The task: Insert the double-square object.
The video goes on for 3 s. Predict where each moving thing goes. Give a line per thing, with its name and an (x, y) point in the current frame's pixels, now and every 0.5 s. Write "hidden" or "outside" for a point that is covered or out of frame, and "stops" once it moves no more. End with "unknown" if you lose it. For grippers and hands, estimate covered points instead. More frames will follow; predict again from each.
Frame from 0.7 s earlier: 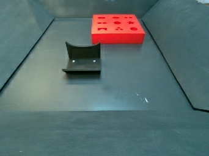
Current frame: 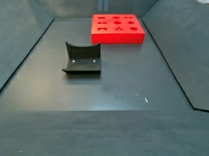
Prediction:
blue-gray double-square peg: (104, 5) (99, 6) (99, 7) (100, 9) stops

